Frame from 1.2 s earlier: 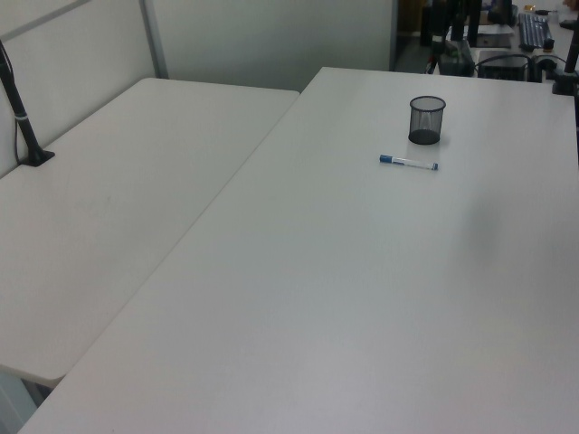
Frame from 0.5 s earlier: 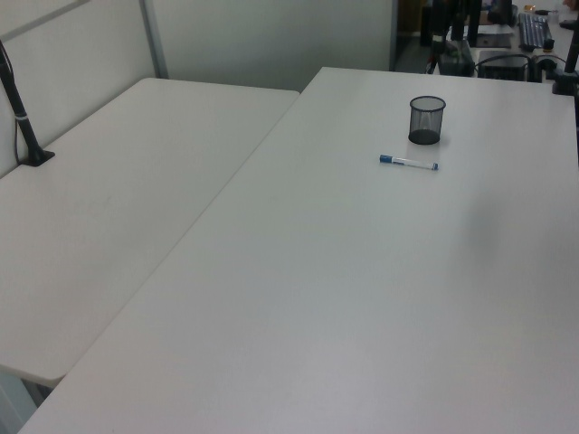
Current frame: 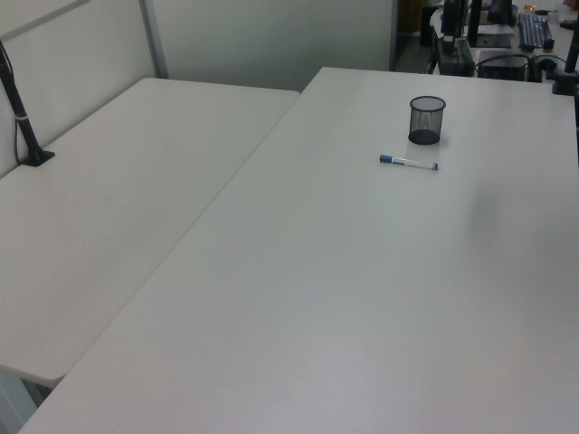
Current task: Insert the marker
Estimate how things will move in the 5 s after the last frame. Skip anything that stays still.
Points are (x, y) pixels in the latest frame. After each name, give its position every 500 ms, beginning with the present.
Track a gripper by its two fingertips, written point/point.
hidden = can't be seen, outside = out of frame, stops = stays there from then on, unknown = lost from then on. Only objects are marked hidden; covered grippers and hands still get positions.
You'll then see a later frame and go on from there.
blue and white marker: (409, 163) (409, 163) (409, 163) (409, 163) (407, 160) (406, 134) (415, 74) (429, 70) (421, 83) (415, 97) (419, 106)
gripper: (455, 38)/(447, 52) (425, 76)/(419, 95) (405, 109)/(394, 128) (397, 141)/(387, 155) (394, 156)/(389, 162) (385, 138)/(382, 141) (401, 62)/(398, 65) (414, 59)/(411, 61) (410, 69)/(407, 72) (402, 85)/(399, 88) (408, 87)/(401, 93)

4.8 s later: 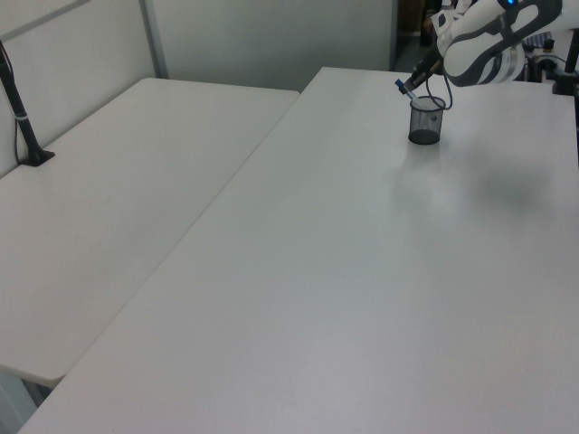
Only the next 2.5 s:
blue and white marker: (415, 101) (422, 112) stops
gripper: (404, 88)/(401, 91) (411, 76)/(398, 89) (415, 48)/(400, 59) (449, 38)/(437, 43) (440, 47)/(424, 59) (432, 47)/(417, 63)

